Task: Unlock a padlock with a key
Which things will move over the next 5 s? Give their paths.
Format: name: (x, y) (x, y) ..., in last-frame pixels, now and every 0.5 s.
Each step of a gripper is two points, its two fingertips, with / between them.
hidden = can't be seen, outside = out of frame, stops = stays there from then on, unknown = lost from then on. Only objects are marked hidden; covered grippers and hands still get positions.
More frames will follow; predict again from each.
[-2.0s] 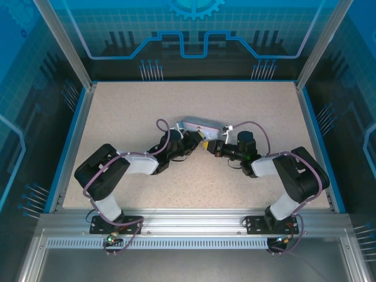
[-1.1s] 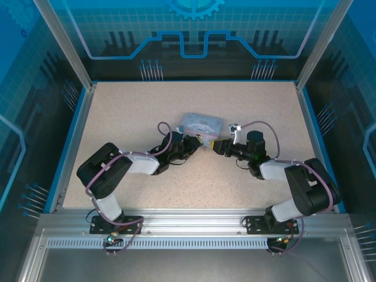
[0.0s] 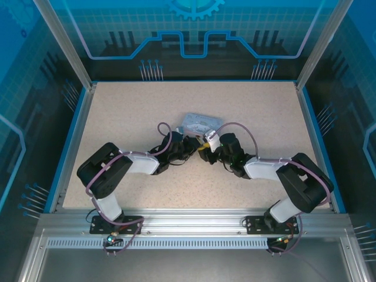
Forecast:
robot's left gripper: (198, 141)/(199, 141) (198, 141)/(198, 141) (197, 142)/(198, 141) (197, 141)/(198, 140) (198, 140)/(199, 139) (198, 138)/(199, 137) (199, 138)/(199, 137) (196, 145)/(197, 144) (193, 149)/(198, 144) (170, 142)/(178, 135) (171, 118)/(181, 111)
robot's right gripper: (199, 148)/(204, 144) (201, 152)/(206, 148) (201, 150)/(205, 146) (202, 148)/(203, 148) (203, 147)/(203, 147) (202, 145)/(202, 145) (203, 146)/(205, 146) (210, 143)/(216, 143) (213, 143)/(221, 143) (212, 143)/(223, 144) (205, 132)/(218, 136)

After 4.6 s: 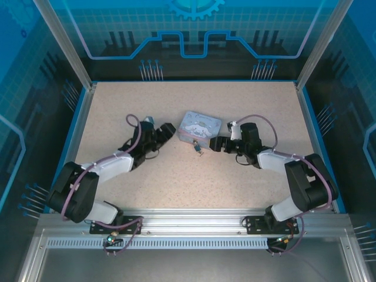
light blue tin box: (200, 129) (200, 128) (202, 129) (205, 130) (205, 130) (205, 130) (205, 129) (205, 127) (206, 128) stops
small teal padlock: (197, 146) (198, 146) (202, 147) (206, 149) hidden hidden hidden hidden hidden hidden hidden
small silver keys on ring: (201, 153) (201, 153) (202, 153) (203, 154) hidden hidden hidden hidden hidden hidden (217, 152)
robot's left gripper: (162, 134)/(171, 126) (176, 120)/(185, 114) (182, 128)/(190, 123) (181, 119)/(190, 115) (193, 119)/(201, 116) (193, 118)/(201, 115) (193, 118)/(202, 115) (194, 117)/(202, 114) (200, 111)/(208, 108) (205, 120)/(213, 117) (204, 124)/(212, 122)
robot's right gripper: (210, 140)/(222, 142) (205, 132)/(218, 135) (208, 125)/(221, 128) (217, 138)/(230, 140) (205, 151)/(215, 152) (204, 148)/(212, 149) (206, 147)/(212, 148) (208, 147)/(211, 148) (214, 150)/(215, 150) (215, 150)/(216, 150) (219, 147)/(220, 147)

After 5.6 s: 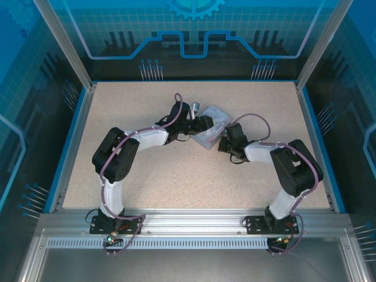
light blue tin box: (210, 127) (209, 126) (209, 126) (209, 126) (208, 125) (208, 125) (206, 124) (206, 123) (205, 122) (202, 124) (195, 126)
small teal padlock: hidden hidden (224, 140) (223, 139) (223, 137) (223, 135) (222, 131) (221, 129) (225, 127) (229, 127) (223, 153)
small silver keys on ring: (221, 150) hidden hidden (224, 147) (223, 146) (222, 144) (221, 140) (220, 138) (223, 134) (228, 134) (224, 161)
robot's left gripper: (205, 124)/(213, 121) (204, 124)/(211, 120) (203, 123)/(210, 120) (202, 123)/(210, 120) (202, 123)/(210, 120) (202, 123)/(210, 120) (202, 123)/(210, 119) (202, 122)/(209, 119) (202, 122)/(209, 119) (194, 122)/(202, 118) (179, 119)/(188, 114)
robot's right gripper: (224, 142)/(225, 142) (222, 145)/(231, 146) (226, 141)/(233, 142) (222, 139)/(226, 140) (223, 139)/(223, 139) (223, 136)/(224, 137) (223, 132)/(224, 132) (222, 130)/(222, 130) (225, 127)/(225, 127) (232, 123)/(232, 123) (224, 160)/(224, 160)

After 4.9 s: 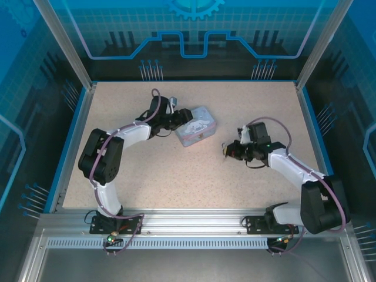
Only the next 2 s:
small teal padlock: (224, 148) (217, 173) (219, 174) stops
small silver keys on ring: (226, 156) (218, 179) stops
robot's left gripper: (182, 119)/(191, 115) (165, 114)/(175, 109) (139, 116)/(154, 110) (107, 140)/(127, 132) (114, 138)/(135, 136)
robot's right gripper: (226, 151)/(227, 151) (218, 174)/(218, 174) (228, 156)/(238, 159) (258, 138)/(278, 144) (253, 133)/(273, 136)

